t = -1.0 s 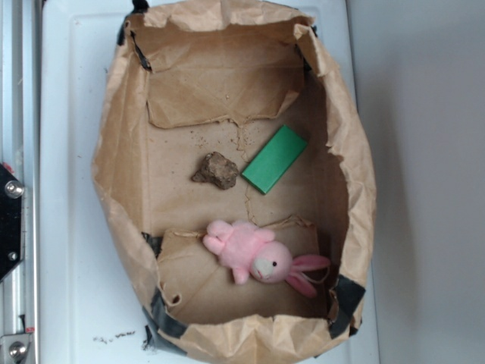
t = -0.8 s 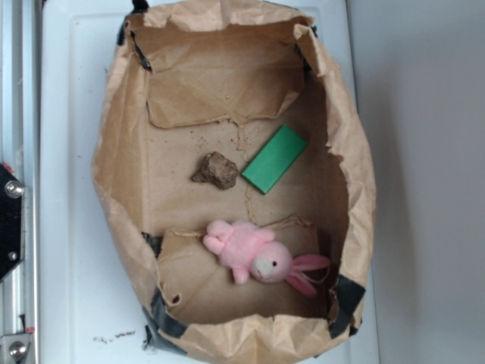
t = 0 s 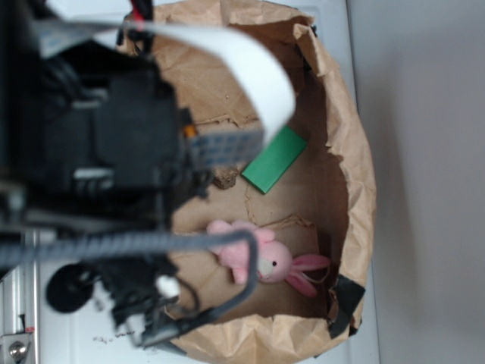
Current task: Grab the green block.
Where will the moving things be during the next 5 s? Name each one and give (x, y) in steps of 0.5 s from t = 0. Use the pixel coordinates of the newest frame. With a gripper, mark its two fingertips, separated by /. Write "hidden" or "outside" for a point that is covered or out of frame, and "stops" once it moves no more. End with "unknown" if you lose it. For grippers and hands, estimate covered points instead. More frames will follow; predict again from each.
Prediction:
black robot gripper: (110, 125)/(133, 262) (179, 131)/(232, 219) (212, 133)/(269, 199) (222, 133)/(274, 198) (261, 133)/(298, 193) (284, 136)/(314, 192) (285, 140)/(315, 189) (273, 143)/(307, 187) (242, 154)/(282, 184) (242, 152)/(282, 181) (251, 153)/(283, 175)

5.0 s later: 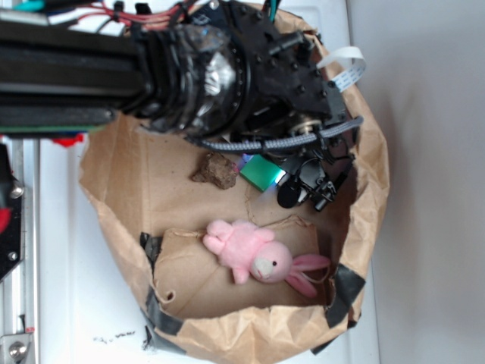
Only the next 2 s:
green block: (274, 159) (268, 162) (258, 167) (231, 179) (233, 194)
black robot gripper: (251, 153)/(283, 175) (250, 155)/(277, 177) (239, 160)/(268, 183) (212, 168)/(234, 200) (221, 173)/(230, 217)

